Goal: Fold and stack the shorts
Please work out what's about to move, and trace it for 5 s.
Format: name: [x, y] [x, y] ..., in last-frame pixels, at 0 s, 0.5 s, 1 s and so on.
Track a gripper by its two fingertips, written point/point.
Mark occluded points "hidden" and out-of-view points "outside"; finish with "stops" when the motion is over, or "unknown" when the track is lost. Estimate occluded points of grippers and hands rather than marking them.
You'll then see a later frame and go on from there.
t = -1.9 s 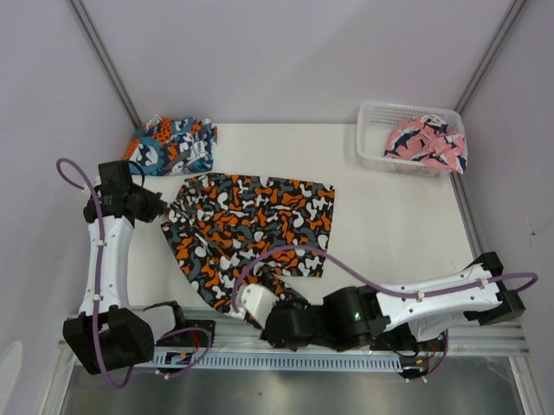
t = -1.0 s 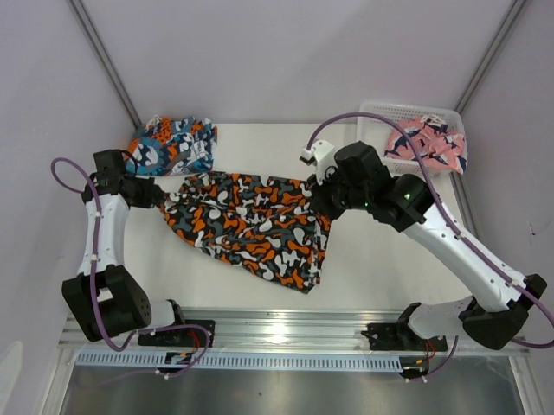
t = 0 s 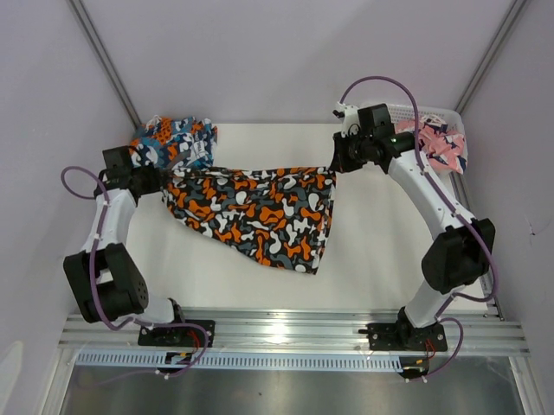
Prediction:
orange and black camouflage shorts: [261, 213] [261, 213] [261, 213] [261, 213] [261, 213] [261, 213] [261, 213] [260, 213] [285, 221] [306, 222] [306, 222]
robot's left gripper: [168, 174]/[168, 174] [178, 167]/[178, 167] [183, 172]/[180, 162] [176, 158]/[174, 130] [160, 177]/[172, 151] [165, 214]/[181, 190] [158, 201]/[174, 176] [158, 202]/[174, 177] [162, 201]/[179, 177] [182, 199]/[201, 178] [189, 200]/[210, 183]
robot's right gripper: [332, 168]/[332, 168] [333, 169]/[333, 169] [330, 178]/[330, 178] [330, 178]/[339, 177] [322, 197]/[342, 199] [318, 204]/[337, 209] [319, 188]/[337, 193] [322, 191]/[328, 192] [359, 211]/[359, 211] [353, 196]/[374, 198] [269, 231]/[288, 219]

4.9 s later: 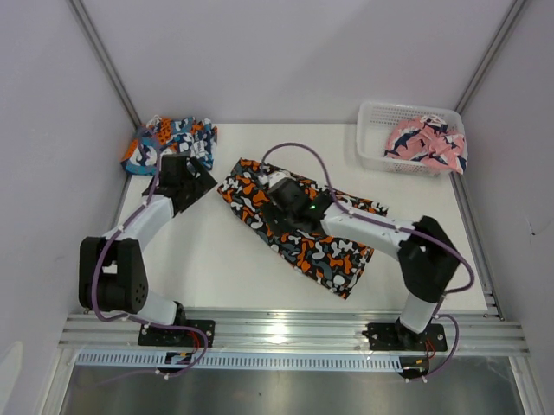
orange and black camouflage shorts: [306, 222] [306, 222] [323, 237] [338, 246] [343, 247] stops
robot's left gripper: [192, 200]/[213, 183] [173, 213]/[187, 190] [175, 211]/[189, 188] [188, 213]/[204, 191] [194, 226]/[211, 205] [195, 237]/[212, 217] [196, 238]/[213, 218] [196, 237]/[213, 217] [213, 233]/[233, 218] [237, 236]/[259, 226] [244, 248]/[262, 240]
robot's right gripper: [275, 229]/[294, 218] [256, 231]/[268, 220] [280, 247]/[280, 247] [316, 276]/[329, 265] [266, 252]/[290, 238] [248, 234]/[269, 224] [252, 227]/[264, 224] [274, 234]/[274, 234] [285, 232]/[285, 232] [294, 236]/[294, 236] [291, 234]/[291, 234]

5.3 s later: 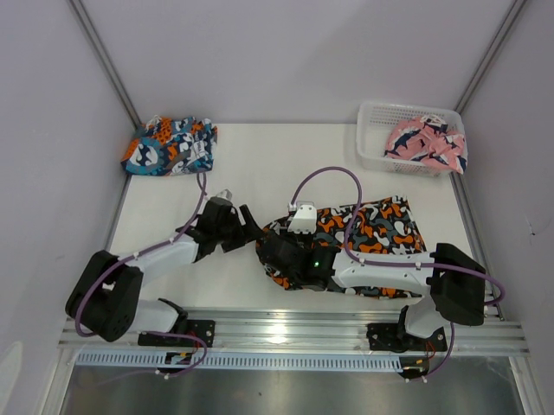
orange and black camouflage shorts: [345, 247] [345, 247] [345, 247] [343, 247] [338, 245] [337, 245] stops
robot's left gripper: [245, 243]/[264, 234] [252, 242]/[271, 234] [263, 235]/[263, 235] [255, 238]/[256, 237] [235, 242]/[252, 231] [223, 247]/[240, 236] [225, 250]/[241, 240] [233, 254]/[249, 244] [239, 251]/[256, 242] [249, 244]/[260, 237] [242, 248]/[249, 244]
robot's right gripper: [291, 234]/[291, 234] [289, 232]/[289, 232] [285, 232]/[285, 232] [276, 229]/[276, 229] [255, 227]/[255, 227] [246, 236]/[248, 236] [242, 219]/[256, 217] [269, 241]/[271, 241] [271, 259]/[272, 259] stops

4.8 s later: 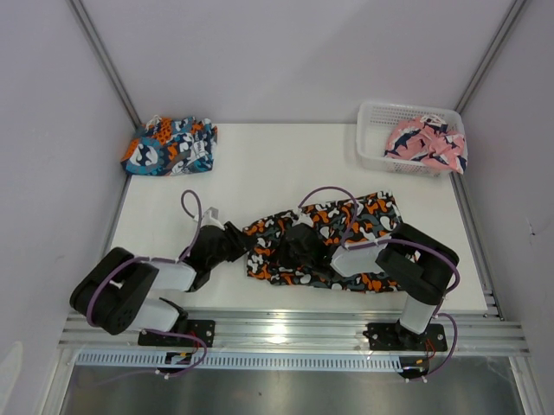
orange and black camouflage shorts: [334, 245] [332, 243] [332, 243] [332, 243] [332, 243] [331, 243] [330, 242] [329, 242] [325, 242] [302, 238] [280, 233]
robot's left gripper: [249, 244]/[256, 239] [239, 248]/[251, 240] [241, 241]/[255, 233] [245, 237]/[257, 229] [248, 238]/[259, 231] [249, 239]/[260, 232] [246, 250]/[259, 243] [250, 251]/[257, 248] [243, 245]/[243, 245] [225, 237]/[225, 237] [210, 215]/[210, 215]
robot's right gripper: [270, 258]/[270, 258] [268, 259]/[268, 259] [267, 260]/[267, 260] [266, 262]/[266, 262] [267, 261]/[267, 261] [265, 258]/[266, 258] [266, 249]/[266, 249] [267, 249]/[267, 249] [275, 237]/[277, 238] [299, 258]/[300, 258] [266, 262]/[266, 262]

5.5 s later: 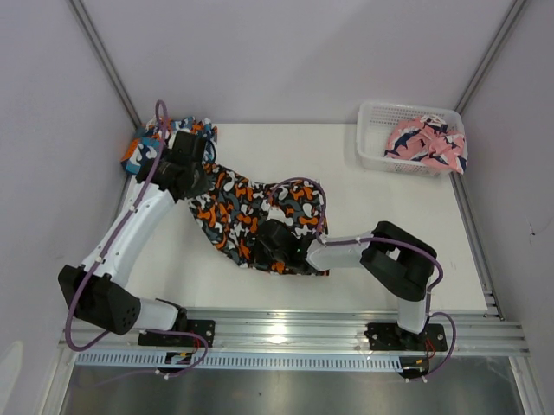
orange and black camouflage shorts: [262, 222] [257, 221] [260, 222] [268, 226] [274, 226] [277, 228] [279, 229] [282, 230] stops
robot's left gripper: [199, 190]/[199, 190] [199, 190]/[199, 190] [204, 190]/[204, 190] [227, 189]/[227, 189] [258, 196]/[258, 196] [279, 200]/[279, 200] [288, 206]/[289, 206] [291, 209]/[306, 208] [297, 211]/[325, 207] [248, 216]/[276, 212] [227, 236]/[254, 232]
robot's right gripper: [251, 256]/[251, 256] [271, 238]/[271, 238] [321, 243]/[321, 243] [325, 262]/[325, 262] [316, 265]/[317, 265] [316, 267]/[317, 267] [320, 266]/[320, 267] [324, 269]/[325, 269] [330, 266]/[333, 267] [316, 243]/[336, 247] [303, 230]/[314, 232]

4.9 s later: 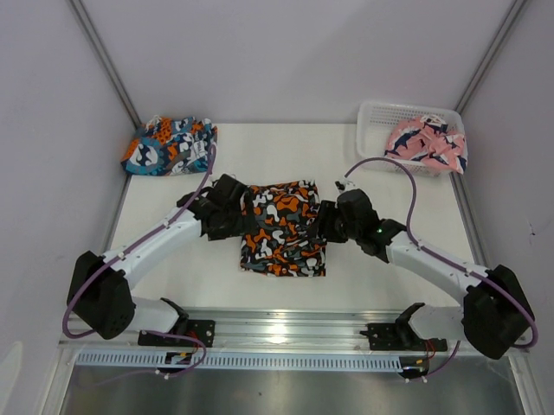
orange and black camouflage shorts: [284, 230] [289, 233] [292, 228] [293, 220] [293, 219] [293, 218] [293, 218] [287, 208] [285, 204] [295, 214] [302, 220]
robot's left gripper: [226, 236]/[253, 232] [229, 234]/[255, 229] [231, 240]/[257, 235] [232, 246]/[256, 240] [238, 241]/[264, 237] [246, 241]/[272, 239] [242, 239]/[268, 236] [234, 240]/[261, 236] [239, 253]/[264, 248] [245, 236]/[266, 226] [234, 218]/[258, 209]
robot's right gripper: [308, 231]/[320, 232] [310, 246]/[313, 246] [319, 250]/[324, 251] [316, 219]/[326, 222] [310, 224]/[332, 232] [309, 257]/[328, 271] [303, 240]/[317, 259] [289, 219]/[297, 235] [297, 227]/[299, 230] [300, 230]/[301, 231] [337, 246]/[338, 247]

